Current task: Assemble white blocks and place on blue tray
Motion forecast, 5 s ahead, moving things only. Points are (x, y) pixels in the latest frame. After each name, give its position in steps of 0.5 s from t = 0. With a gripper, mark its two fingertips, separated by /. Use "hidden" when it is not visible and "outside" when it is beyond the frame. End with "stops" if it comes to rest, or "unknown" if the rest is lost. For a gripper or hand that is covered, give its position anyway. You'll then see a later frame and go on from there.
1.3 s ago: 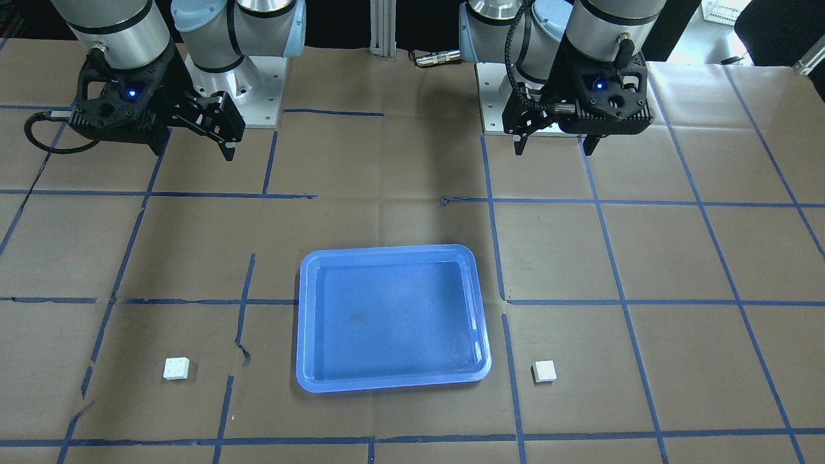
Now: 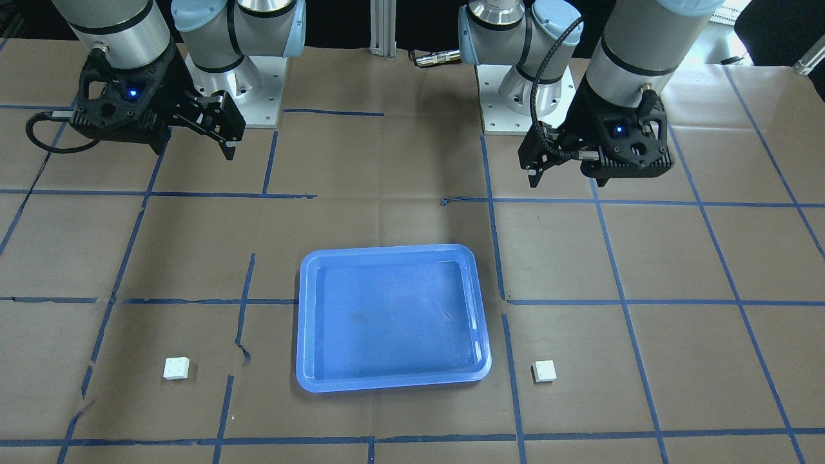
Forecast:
white block: (544, 371) (544, 371) (544, 371) (542, 370) (533, 366) (525, 362) (485, 343) (425, 314) (400, 302) stops
robot's left gripper: (596, 184)/(535, 185) (595, 294)/(541, 295) (581, 358)/(531, 355) (570, 369)/(528, 366) (557, 370)/(539, 368) (553, 366)/(533, 362) (483, 339)/(468, 325) (416, 314)/(412, 297) (402, 307)/(401, 290) (401, 312)/(401, 289) (420, 289)/(415, 244)
robot's right gripper: (230, 154)/(167, 150) (227, 153)/(161, 154) (196, 165)/(133, 196) (132, 216)/(91, 273) (77, 272)/(58, 336) (115, 291)/(100, 346) (150, 312)/(137, 363) (165, 329)/(152, 378) (178, 331)/(168, 380) (185, 340)/(178, 375) (180, 352)/(176, 371)

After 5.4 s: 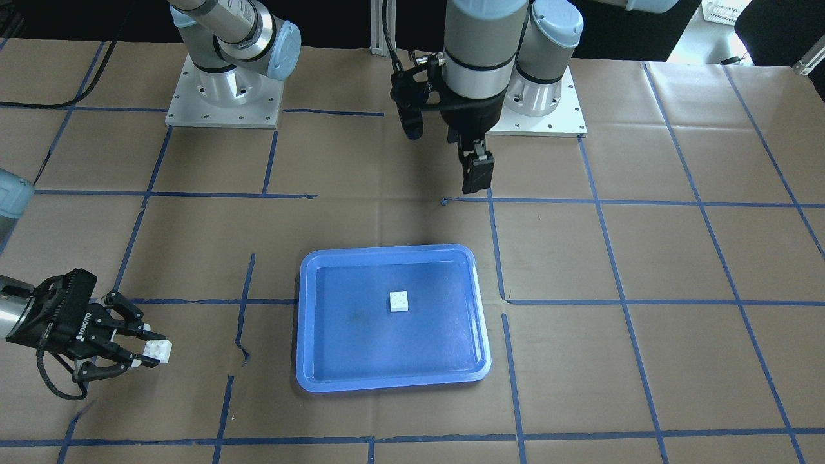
white block: (157, 351) (232, 312) (297, 288) (339, 295) (361, 299) (371, 301) (381, 303) stops
robot's left gripper: (465, 199)/(452, 152) (528, 151)/(481, 117) (575, 149)/(513, 141) (580, 148)/(517, 146) (582, 147)/(519, 147) stops
robot's right gripper: (168, 341)/(163, 361) (231, 288)/(227, 307) (311, 274)/(309, 292) (360, 288)/(359, 305) (378, 297)/(376, 314) (385, 294)/(383, 310) stops

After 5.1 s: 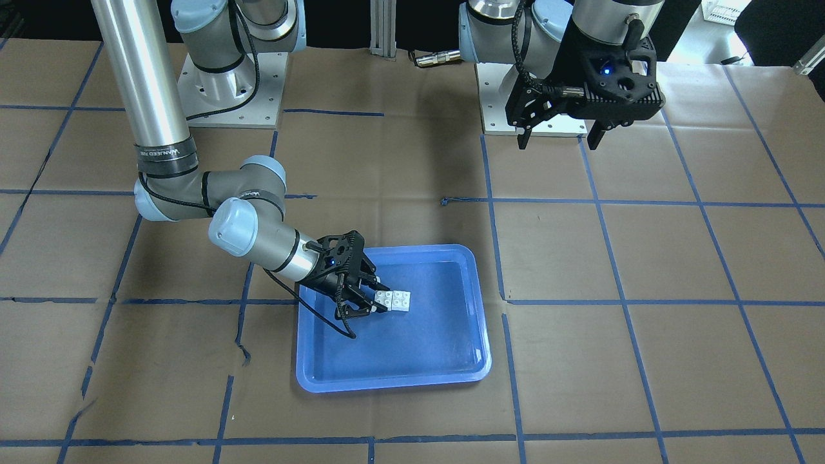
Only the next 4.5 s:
robot's right gripper: (388, 290)/(385, 307) (388, 287)/(385, 308) (388, 285)/(385, 310) (385, 282)/(378, 319) (355, 270)/(334, 314) (302, 240)/(263, 280) (252, 198)/(190, 218) (236, 174)/(170, 178) (222, 166)/(154, 167) (222, 165)/(154, 166)

